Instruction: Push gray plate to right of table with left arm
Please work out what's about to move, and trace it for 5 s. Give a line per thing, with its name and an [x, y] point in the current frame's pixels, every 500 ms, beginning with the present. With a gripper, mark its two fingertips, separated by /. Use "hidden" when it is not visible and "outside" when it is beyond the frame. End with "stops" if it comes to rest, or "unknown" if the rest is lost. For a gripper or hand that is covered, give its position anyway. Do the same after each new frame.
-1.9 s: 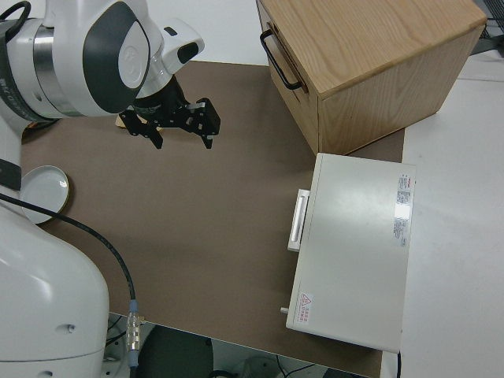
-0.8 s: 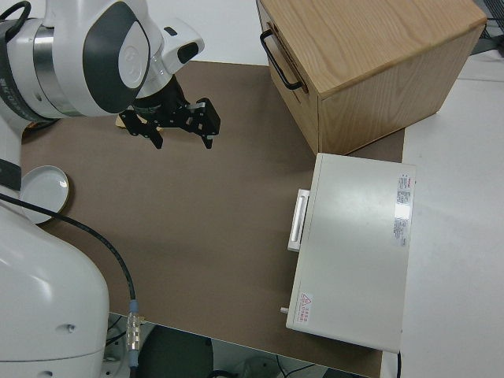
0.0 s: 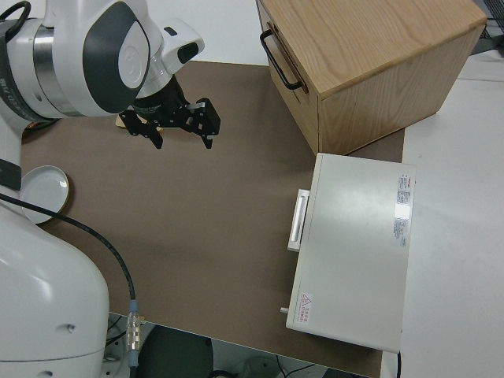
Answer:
gray plate: [43, 195] [43, 195] [43, 195] [43, 195] [43, 195] [43, 195] [43, 195] [45, 197] [49, 200] [60, 204] [79, 206]
left gripper: outside outside outside outside outside [26, 202]/[16, 204] [25, 201]/[18, 203] [25, 200]/[20, 203] [30, 201]/[25, 205] [41, 203]/[36, 207] [60, 207]/[55, 209]

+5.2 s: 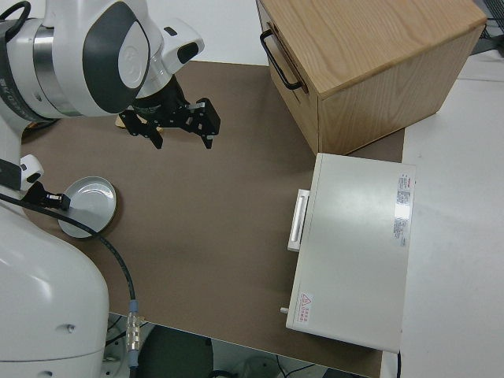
gray plate: [87, 207] [109, 212] [132, 217] [153, 222] [170, 224] [173, 223] [176, 223] stops
left gripper: [68, 208]/[63, 209] [89, 213]/[85, 216] [111, 218]/[106, 222] [132, 223]/[127, 227] [150, 225]/[144, 229] [156, 225]/[144, 229] [163, 225]/[145, 229] [163, 221]/[139, 224] [148, 209]/[121, 212] [133, 198]/[104, 200] [104, 186]/[74, 187]

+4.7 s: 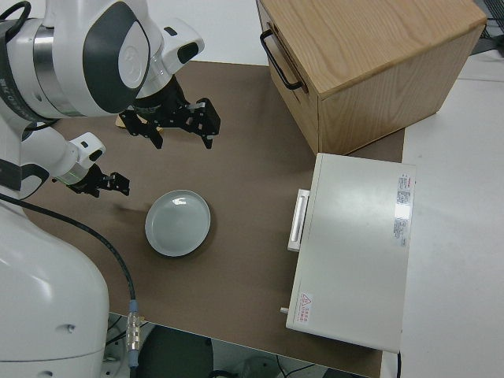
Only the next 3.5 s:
left gripper: [128, 195]/[98, 196] [93, 182]/[63, 182] [62, 172]/[32, 169] outside outside outside outside outside

